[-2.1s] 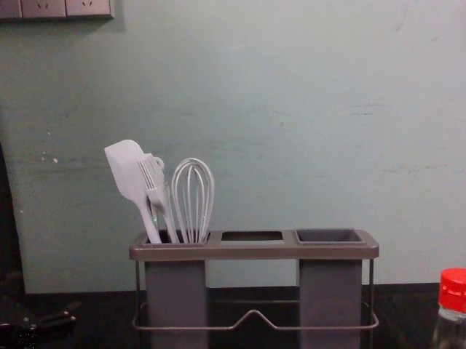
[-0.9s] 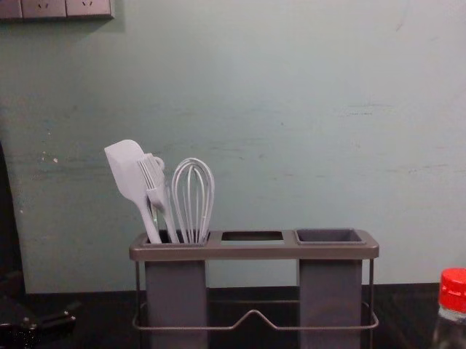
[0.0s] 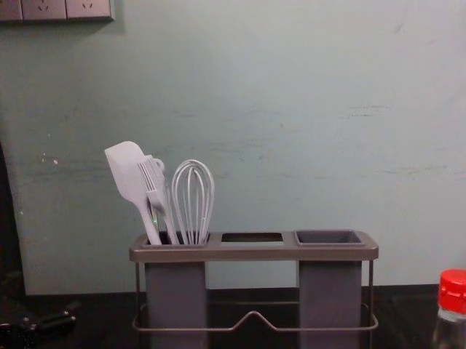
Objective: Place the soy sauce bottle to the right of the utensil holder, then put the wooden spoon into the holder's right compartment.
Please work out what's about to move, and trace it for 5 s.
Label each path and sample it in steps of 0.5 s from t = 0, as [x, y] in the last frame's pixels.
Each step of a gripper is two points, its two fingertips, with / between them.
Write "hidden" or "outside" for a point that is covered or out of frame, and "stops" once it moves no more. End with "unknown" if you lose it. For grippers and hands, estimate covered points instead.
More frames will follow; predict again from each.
soy sauce bottle with red cap: [453, 320] [453, 320] [453, 320] [453, 320] [453, 316] [452, 297] [448, 249] [445, 236] [447, 243] [438, 254] [422, 265]
right gripper: outside [451, 239]/[465, 229] [426, 287]/[463, 262] [418, 300]/[457, 272] [424, 288]/[455, 271] [429, 249]/[454, 241] [425, 161]/[449, 156] [422, 140]/[446, 136] [423, 150]/[447, 146] [414, 173]/[437, 170] [402, 192]/[428, 189]

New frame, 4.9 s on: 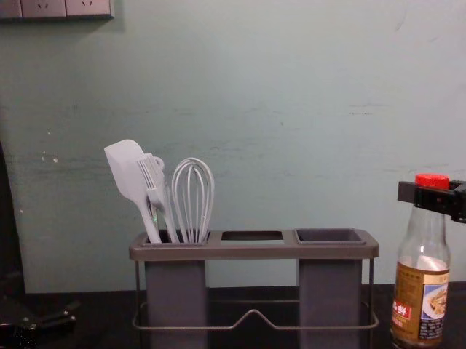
soy sauce bottle with red cap: [424, 265] [416, 271] [411, 283] [407, 292] [404, 299] stops
right gripper: [402, 191]/[428, 188] [399, 199]/[425, 195] [393, 212]/[418, 208] [387, 219]/[414, 215] [386, 196]/[425, 191] [386, 187]/[432, 180] [360, 230]/[406, 213] [328, 315]/[374, 288] [345, 348]/[390, 342] outside outside

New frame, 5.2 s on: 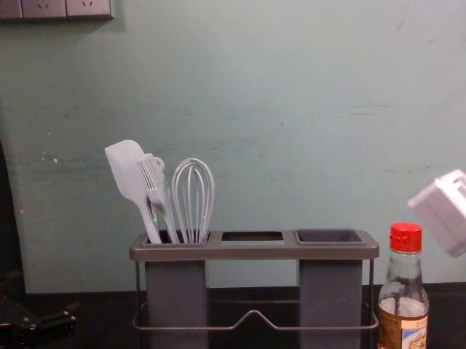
wooden spoon: hidden hidden hidden hidden hidden hidden hidden [330, 342] [356, 310] [384, 281] [390, 276]
right gripper: outside outside outside outside outside outside outside [309, 348]/[360, 348] [322, 313]/[371, 286] [331, 264]/[381, 223] [332, 251]/[383, 210]

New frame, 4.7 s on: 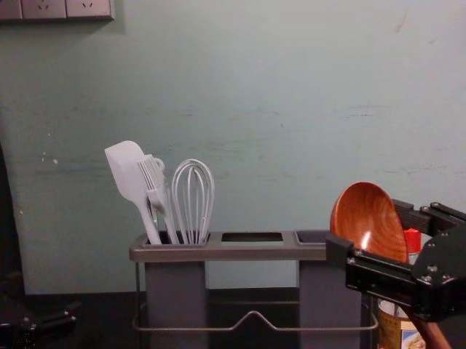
wooden spoon: [390, 275] [390, 276] [396, 227] [376, 183] [386, 153] [397, 120] [395, 97] [374, 90] [351, 99] [328, 127] [305, 155]
right gripper: [332, 248]/[383, 208] [331, 252]/[382, 211] [328, 174]/[380, 143] [309, 125]/[363, 100] [320, 95]/[372, 73] [333, 64]/[385, 43] [330, 38]/[382, 17] [313, 31]/[365, 12] [293, 42]/[344, 23] [273, 71]/[320, 52] [253, 101]/[296, 81]

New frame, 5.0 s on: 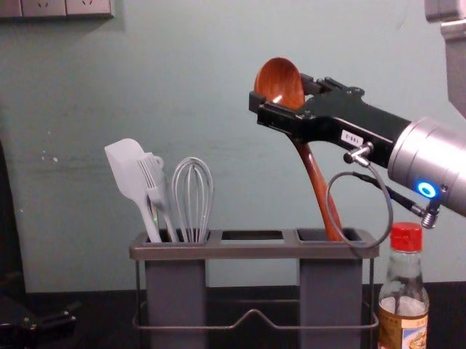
wooden spoon: [305, 155] [306, 172] [308, 188] [308, 203] [301, 229] stops
right gripper: [253, 101]/[296, 81] [255, 122]/[298, 102] [258, 141]/[301, 121] [261, 149]/[307, 129] [269, 152]/[323, 130] [300, 176]/[358, 155] [355, 216]/[408, 197] [447, 242]/[465, 236] [457, 258]/[462, 255] [442, 263]/[447, 260] [432, 266]/[438, 263]

